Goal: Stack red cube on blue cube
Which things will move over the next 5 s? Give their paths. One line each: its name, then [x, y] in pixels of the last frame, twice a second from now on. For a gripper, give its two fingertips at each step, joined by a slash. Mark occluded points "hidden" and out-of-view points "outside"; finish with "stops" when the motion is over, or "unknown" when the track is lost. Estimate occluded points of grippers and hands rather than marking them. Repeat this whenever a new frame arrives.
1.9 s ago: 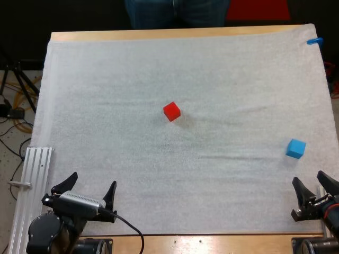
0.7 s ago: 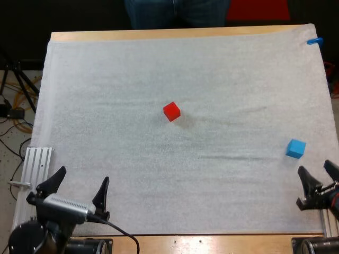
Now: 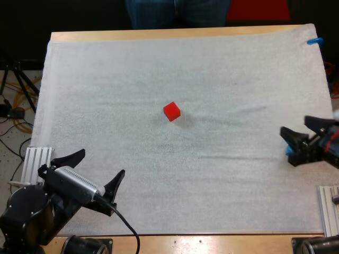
red cube: [172, 112] [172, 112] [172, 112] hidden hidden hidden hidden [263, 95] [300, 130] [297, 138] [302, 139]
robot's right gripper: [297, 133]/[293, 113] [235, 102]/[219, 83] [195, 92]/[177, 75] [179, 105]/[162, 90] [180, 119]/[164, 105] [184, 107]/[174, 98] [212, 87]/[202, 76] [274, 106]/[267, 92] [305, 140]/[300, 125] [301, 147]/[298, 133] [307, 149]/[307, 134]

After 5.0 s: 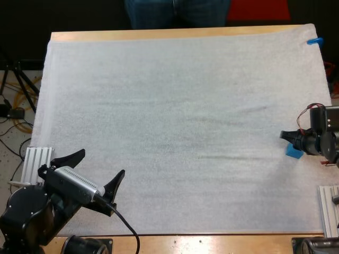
robot's left gripper: [104, 178]/[97, 148] [104, 178]/[97, 148] [104, 178]/[97, 148] [104, 178]/[97, 148] [104, 178]/[97, 148] [104, 178]/[97, 148] [99, 176]/[94, 147] [81, 166]/[74, 139] [51, 192]/[30, 175] [57, 228]/[38, 211] [76, 209]/[64, 189]
robot's right gripper: [307, 149]/[307, 134] [302, 150]/[301, 135] [305, 151]/[304, 136] [304, 153]/[303, 135] [308, 147]/[307, 129] [315, 140]/[317, 120] [336, 147]/[335, 128] outside outside outside [332, 187]/[334, 175]

